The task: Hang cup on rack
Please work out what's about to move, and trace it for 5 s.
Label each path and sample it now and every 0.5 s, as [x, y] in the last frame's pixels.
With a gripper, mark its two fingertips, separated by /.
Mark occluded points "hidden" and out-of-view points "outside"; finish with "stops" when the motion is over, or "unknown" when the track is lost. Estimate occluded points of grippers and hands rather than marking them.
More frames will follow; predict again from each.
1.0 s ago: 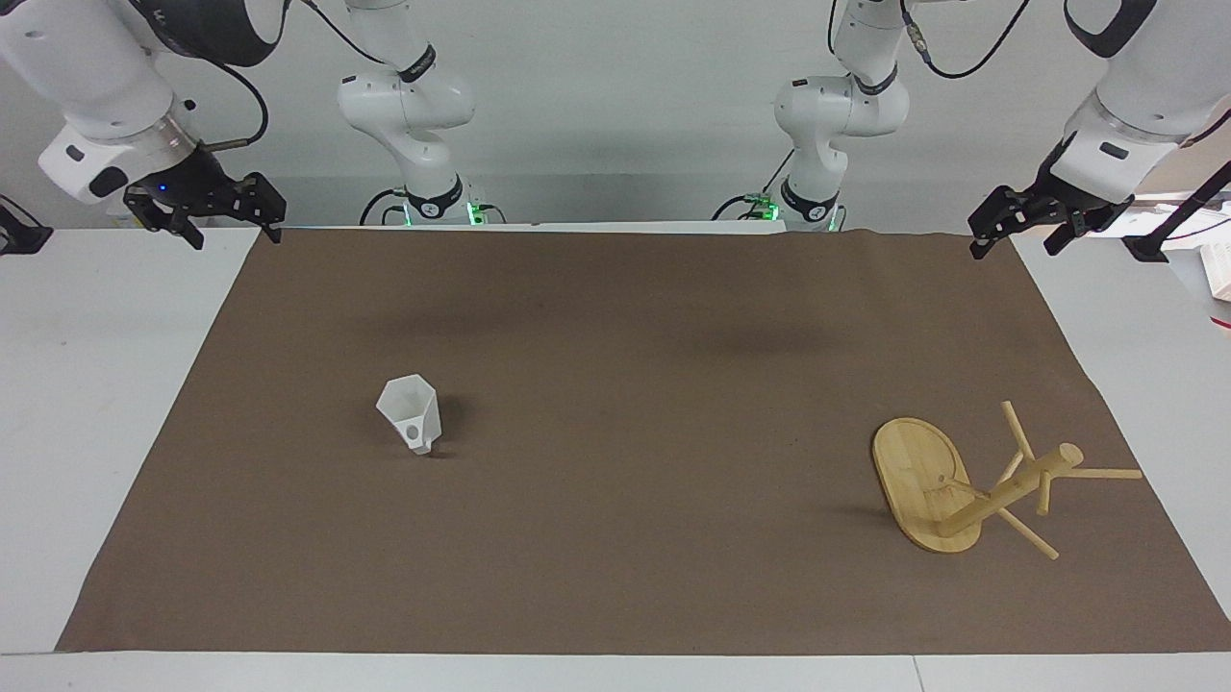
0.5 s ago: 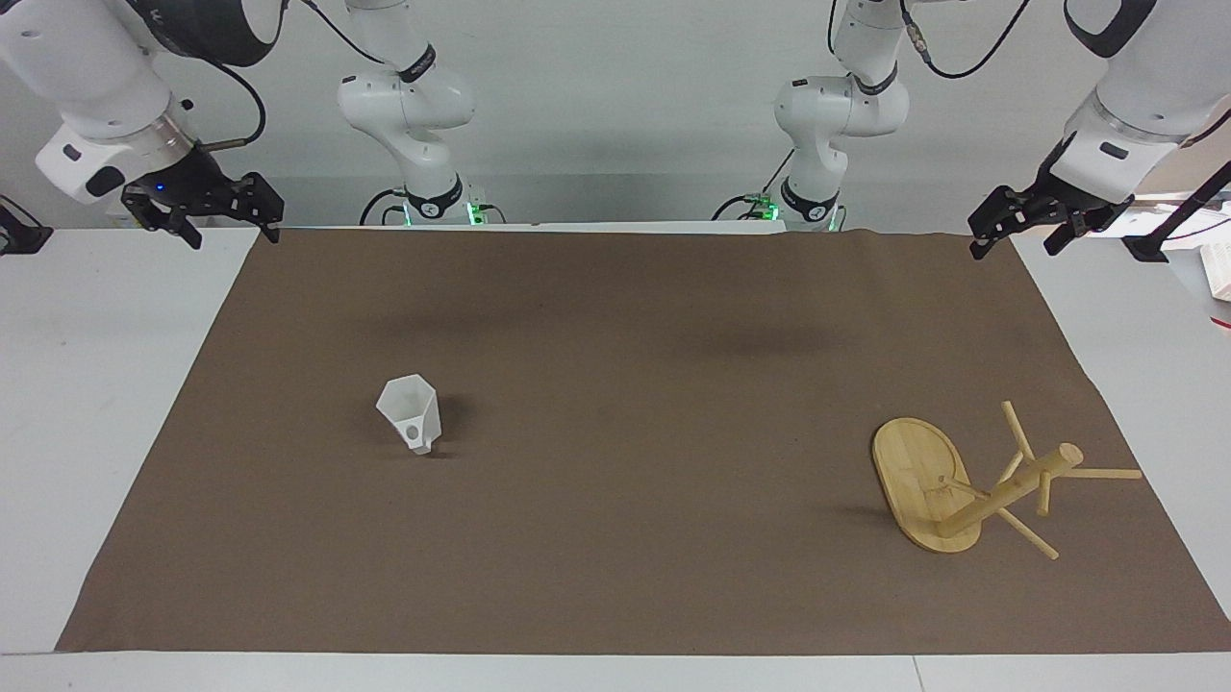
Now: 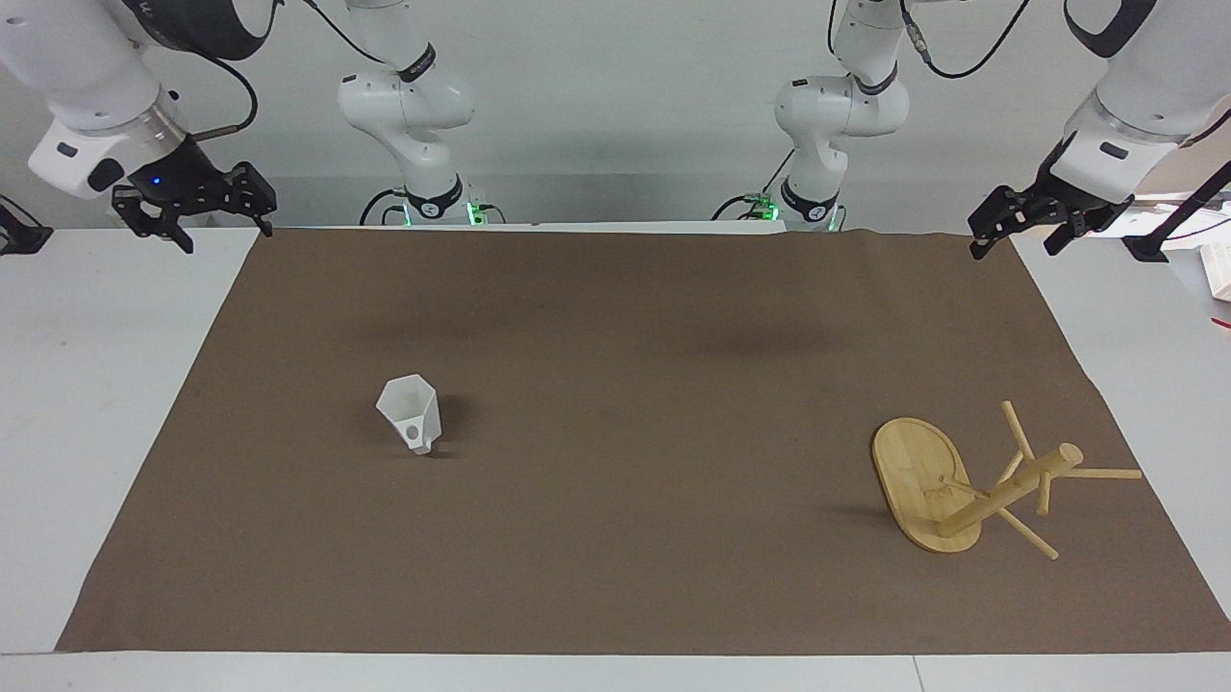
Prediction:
white faceted cup: [410, 413] [410, 413] [410, 413] [410, 413] [410, 413] [412, 413] [415, 413] [419, 411] [504, 383] [596, 359] [661, 348]
robot's left gripper: [980, 253]/[1049, 248] [980, 253]/[1049, 248] [980, 253]/[1049, 248] [980, 253]/[1049, 248] [980, 253]/[1049, 248] [979, 252]/[1048, 248] [979, 252]/[1048, 247] [978, 252]/[1046, 248] [976, 255]/[1043, 249] [843, 303]/[906, 293] [730, 311]/[785, 300]
robot's right gripper: [193, 248]/[266, 233] [216, 312]/[271, 263] [256, 398]/[285, 341] [339, 437]/[356, 388] [395, 447]/[407, 403] [411, 449]/[421, 405] [430, 445]/[437, 401] [439, 440]/[443, 405] [509, 412]/[508, 374] [614, 396]/[615, 355] [669, 387]/[674, 347]

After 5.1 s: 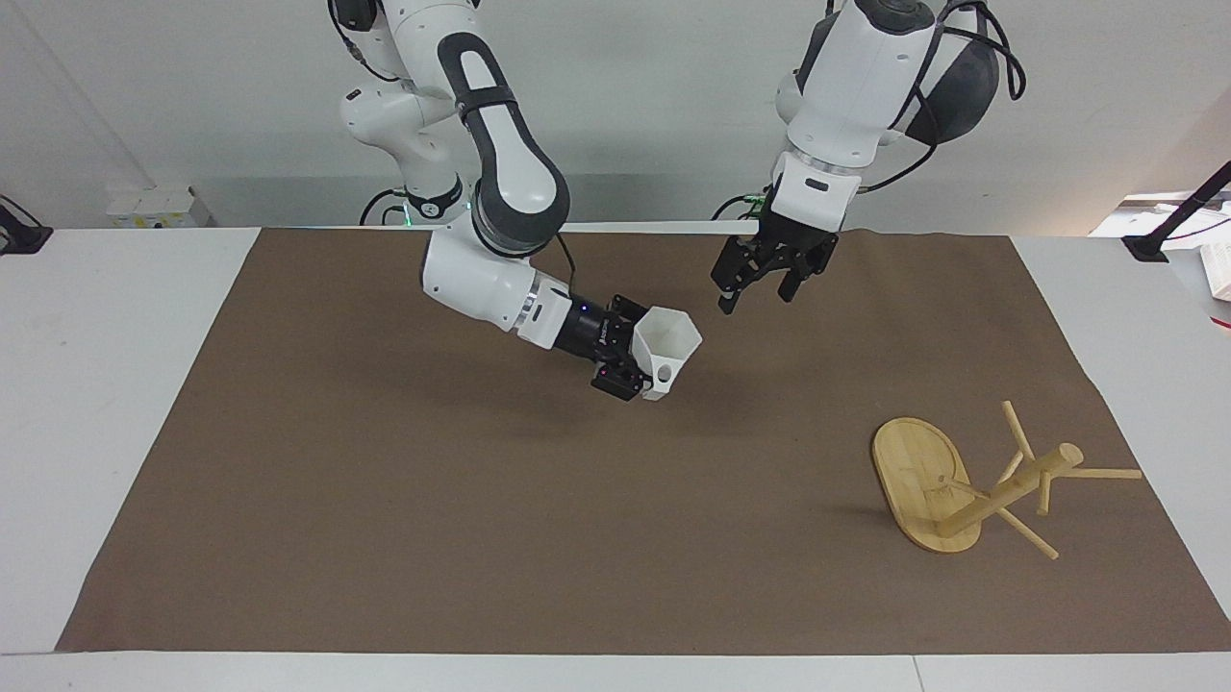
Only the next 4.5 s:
white faceted cup: [664, 348] [657, 357] [656, 358] [653, 360] [723, 397] [817, 429] [886, 447] [928, 461] [948, 509] [946, 494]
robot's left gripper: [729, 311]/[783, 299] [677, 341]/[729, 327] [662, 358]/[690, 350] [674, 360]/[678, 359] [730, 381]/[733, 380] [865, 428]/[866, 426] [925, 427]/[926, 425] [948, 436]/[949, 434] [967, 440]/[972, 430] [946, 339]/[985, 317]
robot's right gripper: [668, 388]/[673, 348] [660, 393]/[666, 353] [659, 393]/[664, 354] [653, 398]/[660, 357] [582, 401]/[591, 349] [343, 374]/[360, 321] [241, 312]/[288, 263] [208, 243]/[280, 223] [206, 234]/[276, 233] [198, 243]/[266, 244]

